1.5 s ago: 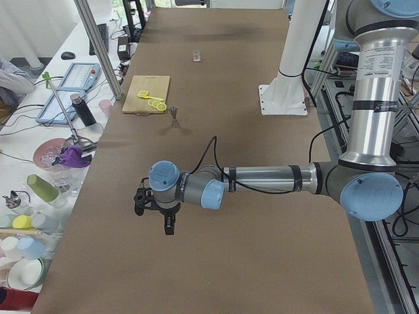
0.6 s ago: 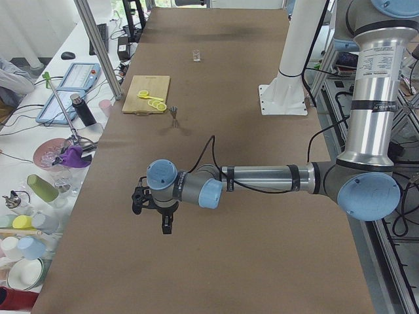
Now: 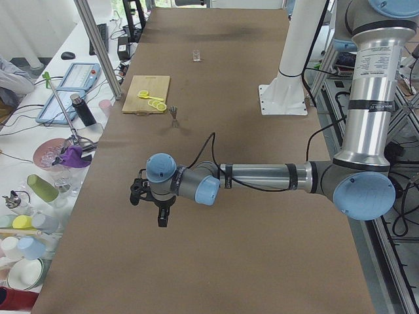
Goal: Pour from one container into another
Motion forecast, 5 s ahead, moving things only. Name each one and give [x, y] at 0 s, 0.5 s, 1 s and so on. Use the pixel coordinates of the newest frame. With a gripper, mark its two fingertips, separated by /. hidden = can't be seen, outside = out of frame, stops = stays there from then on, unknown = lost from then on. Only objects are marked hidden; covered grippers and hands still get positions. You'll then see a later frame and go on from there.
robot's left gripper: [165, 222]/[168, 200] [161, 210]/[166, 189] [156, 185]/[164, 166] [157, 169]/[165, 151] [160, 162]/[169, 146] [159, 162]/[170, 148] [155, 153]/[168, 140] [161, 148]/[173, 137] [179, 144]/[188, 133] [187, 140]/[193, 130] [187, 135]/[189, 124]
robot's right gripper: [203, 7]/[205, 2] [203, 7]/[205, 2] [202, 7]/[204, 2] [202, 7]/[204, 2] [202, 7]/[203, 2] [201, 8]/[200, 4] [200, 12]/[198, 8] [204, 19]/[199, 15] [208, 26]/[200, 23] [209, 33]/[200, 31] [209, 39]/[199, 37]

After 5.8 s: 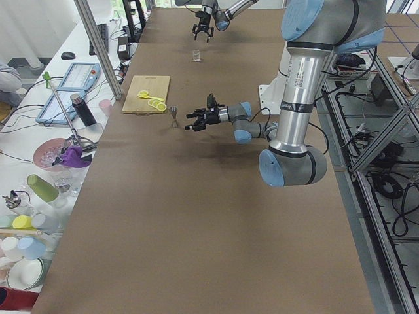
steel jigger: [174, 116] [174, 116] [174, 116] [174, 116] [174, 116] [174, 116] [174, 116] [174, 116] [174, 115] [173, 111] [173, 97]
small clear glass cup: [196, 56] [196, 56] [196, 56] [196, 56] [196, 56] [196, 56] [196, 56] [196, 55] [195, 52] [193, 50] [189, 47]
robot's left gripper: [185, 126]/[186, 116] [185, 122]/[186, 112] [184, 123]/[186, 113] [183, 122]/[184, 113] [178, 123]/[179, 114] [176, 123]/[176, 114] [174, 124]/[174, 115] [173, 123]/[173, 115] [172, 122]/[172, 117] [170, 116]/[170, 113] [170, 102]/[170, 100]
robot's right gripper: [207, 46]/[195, 44] [204, 48]/[193, 46] [205, 51]/[193, 49] [202, 54]/[191, 52] [204, 57]/[193, 56] [203, 58]/[193, 57] [202, 59]/[192, 57] [202, 60]/[193, 59] [200, 59]/[193, 58] [195, 54]/[189, 53] [191, 52]/[185, 51]

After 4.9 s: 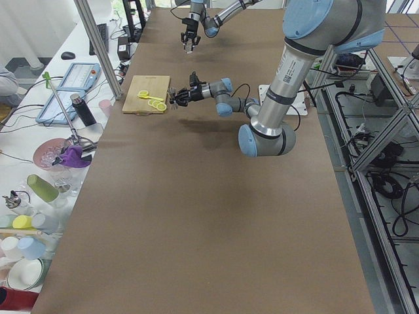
steel jigger: [173, 98] [174, 91] [177, 86] [185, 84] [193, 82] [201, 81] [205, 82] stops
small clear glass cup: [189, 47] [183, 44] [179, 42] [180, 40] [182, 38] [183, 39] [183, 45] [187, 49] [195, 52] [200, 54] [203, 56]
robot's left gripper: [170, 103]/[170, 101] [171, 94]/[171, 92] [174, 91]/[175, 88] [183, 87]/[184, 85] [192, 85]/[193, 83] [198, 86]/[199, 83] [202, 86]/[204, 84] [206, 86]/[208, 84] [207, 86]/[208, 84] [205, 84]/[206, 82] [204, 84]/[205, 82]
robot's right gripper: [192, 53]/[186, 51] [184, 49]/[178, 48] [183, 44]/[176, 43] [186, 38]/[179, 37] [187, 39]/[180, 38] [187, 43]/[179, 43] [187, 49]/[179, 49] [191, 54]/[183, 54] [197, 57]/[189, 57] [207, 56]/[199, 57] [213, 59]/[205, 61]

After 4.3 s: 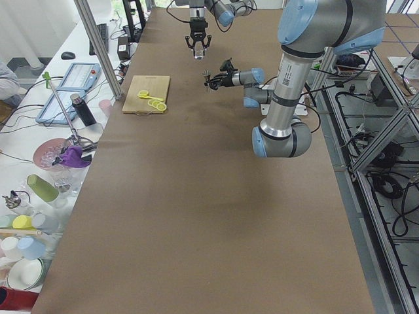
small clear glass cup: [199, 53] [202, 55] [205, 57] [207, 59] [205, 60] [202, 61] stops
robot's right gripper: [203, 58]/[195, 58] [210, 57]/[202, 58] [214, 61]/[206, 63] [212, 62]/[204, 64] [205, 64]/[197, 65] [202, 65]/[194, 66] [203, 66]/[195, 67] stops

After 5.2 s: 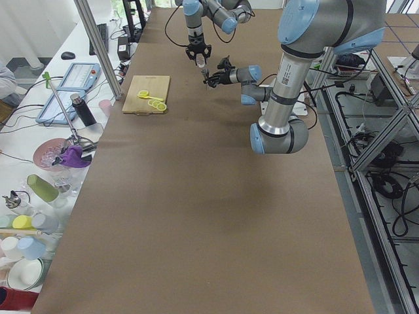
small clear glass cup: [200, 61] [201, 63] [202, 63] [203, 62] [204, 62] [205, 61] [205, 60] [205, 60] [203, 55] [199, 47] [197, 41]
robot's right gripper: [206, 65]/[198, 67] [206, 67]/[198, 68] [207, 66]/[199, 67] [208, 64]/[200, 65] [210, 64]/[202, 65] [211, 64]/[203, 65] [211, 64]/[203, 66] [210, 64]/[203, 65] [209, 59]/[201, 60] [205, 51]/[197, 51] [200, 47]/[193, 47]

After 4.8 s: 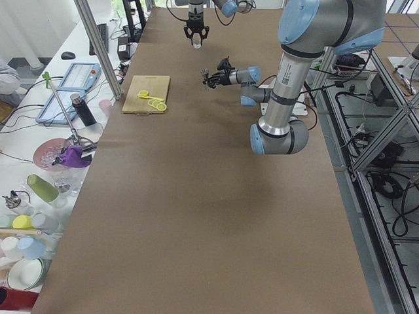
steel jigger: [206, 79] [206, 84] [207, 90] [206, 99] [205, 113] [204, 126] [203, 129] [202, 132] [201, 135] [203, 136] [204, 137]
small clear glass cup: [197, 42] [196, 39] [194, 37] [194, 37] [195, 40] [196, 43] [197, 46] [197, 49] [198, 52] stops
robot's left gripper: [204, 83]/[205, 81] [202, 86]/[203, 84] [203, 90]/[205, 88] [200, 98]/[202, 96] [197, 111]/[199, 109] [199, 131]/[201, 128] [197, 137]/[198, 134] [197, 139]/[198, 136] [197, 139]/[198, 136] [201, 139]/[201, 136] [201, 140]/[201, 137]
robot's right gripper: [202, 47]/[194, 47] [200, 47]/[192, 46] [197, 43]/[190, 41] [198, 42]/[191, 40] [199, 46]/[193, 44] [200, 49]/[193, 47] [200, 52]/[193, 50] [200, 56]/[194, 55] stops

